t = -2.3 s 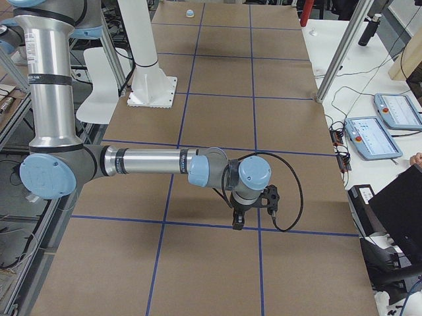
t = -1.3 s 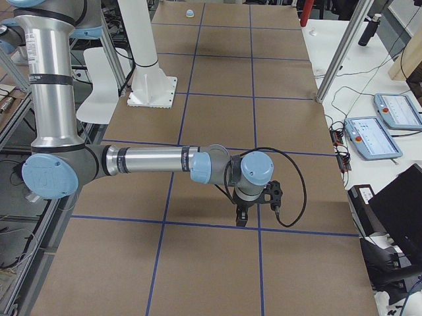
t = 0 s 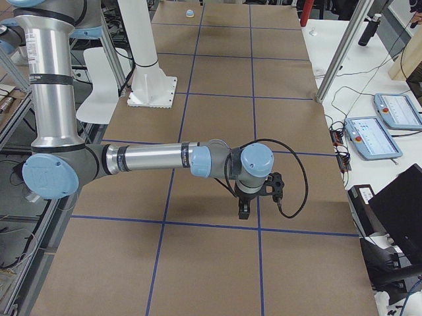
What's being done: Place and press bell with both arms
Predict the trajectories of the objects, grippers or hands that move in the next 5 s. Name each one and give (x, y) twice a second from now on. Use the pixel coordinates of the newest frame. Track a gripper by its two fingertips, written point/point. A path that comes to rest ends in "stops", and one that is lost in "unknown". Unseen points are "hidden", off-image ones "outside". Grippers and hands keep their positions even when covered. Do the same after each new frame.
robot's left gripper: (200, 4)/(200, 9) (197, 7)/(197, 11) (196, 8)/(196, 12) (198, 7)/(198, 12) (197, 7)/(197, 12) (194, 7)/(194, 12) (191, 8)/(190, 13) (191, 9)/(191, 14) (190, 11)/(190, 16) stops

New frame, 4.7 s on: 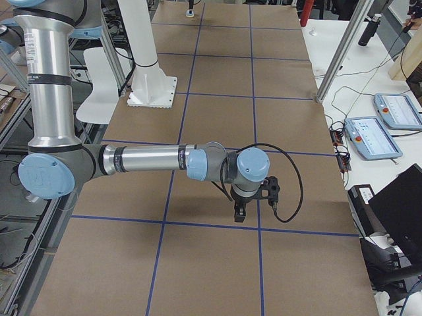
small blue and white bell: (190, 13) (190, 13) (190, 13) (190, 13) (191, 15) (194, 15) (206, 16) (218, 18) (229, 25) (239, 34) (247, 48)
robot's left gripper: (189, 13)/(189, 17) (189, 14)/(189, 17) (188, 14)/(189, 18) (188, 16)/(188, 18) (189, 16)/(189, 19) (191, 17)/(192, 19) (199, 18)/(199, 19) (214, 20)/(215, 21) (231, 20)/(233, 22) (244, 23)/(247, 26) (244, 47)/(248, 51)

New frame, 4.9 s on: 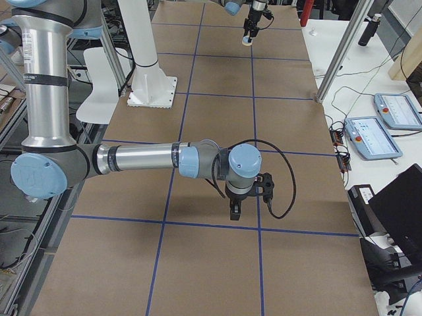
small blue and white bell: (247, 41) (248, 65) (248, 74) (248, 83) (248, 88) (250, 90) (252, 92) stops
robot's left gripper: (244, 40)/(248, 44) (245, 62)/(249, 67) (244, 78)/(249, 83) (244, 85)/(248, 90) (246, 87)/(250, 92) (249, 89)/(253, 94) (250, 90)/(254, 96) (249, 90)/(254, 96) (249, 88)/(255, 95) (259, 72)/(266, 79) (264, 51)/(271, 57)
robot's right gripper: (234, 191)/(233, 214) (235, 192)/(235, 215) (235, 192)/(235, 215) (236, 192)/(236, 215) (236, 192)/(236, 215) (236, 191)/(236, 215) (236, 192)/(236, 215) (237, 192)/(237, 215) (237, 192)/(237, 215) (245, 184)/(247, 207) (261, 159)/(263, 180)

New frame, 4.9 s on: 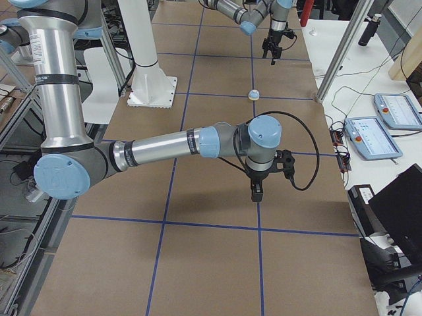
robot's left gripper: (264, 56)/(271, 62) (263, 36)/(267, 41) (258, 17)/(260, 22) (254, 13)/(255, 18) stops
robot's right gripper: (256, 169)/(258, 191) (268, 129)/(268, 148) (262, 103)/(260, 117) (257, 88)/(253, 100) (263, 83)/(258, 94) (262, 81)/(258, 90) (259, 83)/(256, 86) (258, 85)/(258, 85) stops

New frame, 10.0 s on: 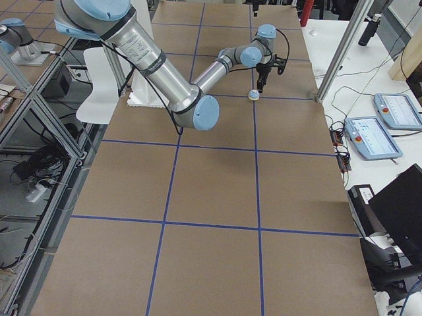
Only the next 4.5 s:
robot's left gripper: (253, 14)/(254, 19) (252, 7)/(252, 12) outside/(245, 2) outside outside outside outside stops
robot's right gripper: (263, 87)/(260, 95) (259, 113)/(260, 124) (249, 152)/(254, 167) (232, 187)/(236, 208) (223, 201)/(224, 224) (227, 204)/(226, 227) (229, 204)/(228, 227) (230, 202)/(229, 225) (228, 193)/(227, 216) (225, 192)/(223, 215)

